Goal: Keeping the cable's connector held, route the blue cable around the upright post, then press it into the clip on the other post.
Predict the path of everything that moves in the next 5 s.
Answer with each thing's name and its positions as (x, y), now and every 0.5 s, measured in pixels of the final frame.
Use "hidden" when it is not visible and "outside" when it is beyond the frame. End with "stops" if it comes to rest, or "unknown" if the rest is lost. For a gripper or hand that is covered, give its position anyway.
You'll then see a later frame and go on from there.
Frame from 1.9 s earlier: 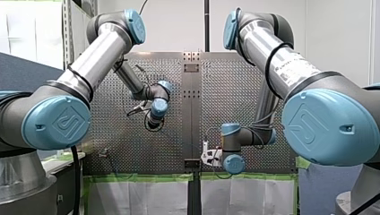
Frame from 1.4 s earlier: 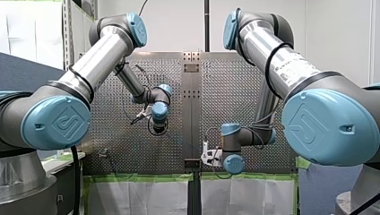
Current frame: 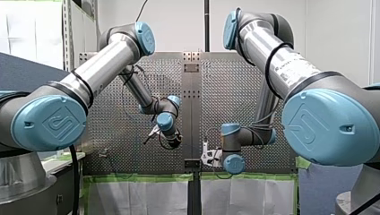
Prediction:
robot's left gripper: (178, 145) (180, 145) (185, 144) (190, 147) (195, 146) (193, 150) (195, 150) (193, 150) (196, 149) (196, 154) (195, 150)

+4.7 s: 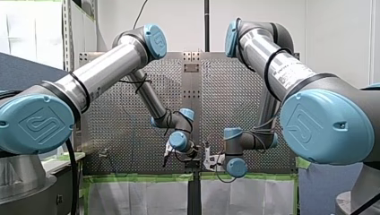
blue cable: (144, 146) (144, 144) (145, 143) (146, 143) (146, 143) (148, 144) (150, 144) (153, 146) (157, 149) (160, 152) (162, 157)
robot's left gripper: (196, 153) (196, 148) (199, 146) (200, 145) (200, 145) (198, 152) (198, 146) (192, 145) (190, 148) (187, 148) (187, 146)
robot's right gripper: (222, 158) (223, 155) (227, 152) (230, 151) (231, 150) (233, 149) (236, 147) (241, 146) (245, 144) (248, 144) (252, 142)

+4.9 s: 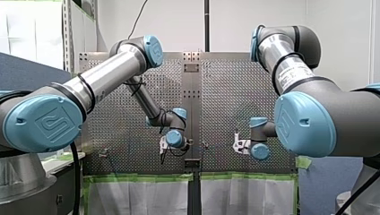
blue cable: (162, 156) (164, 163) (165, 172) (165, 176) stops
robot's left gripper: (187, 146) (184, 144) (184, 144) (192, 142) (193, 148) (197, 155) (203, 151) (204, 148) (204, 147) (207, 136) (197, 129)
robot's right gripper: (252, 143) (256, 141) (259, 138) (258, 139) (255, 140) stops

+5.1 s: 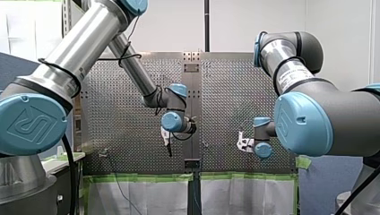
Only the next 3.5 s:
robot's left gripper: (194, 127) (188, 119) (179, 113) (170, 109) (168, 108) stops

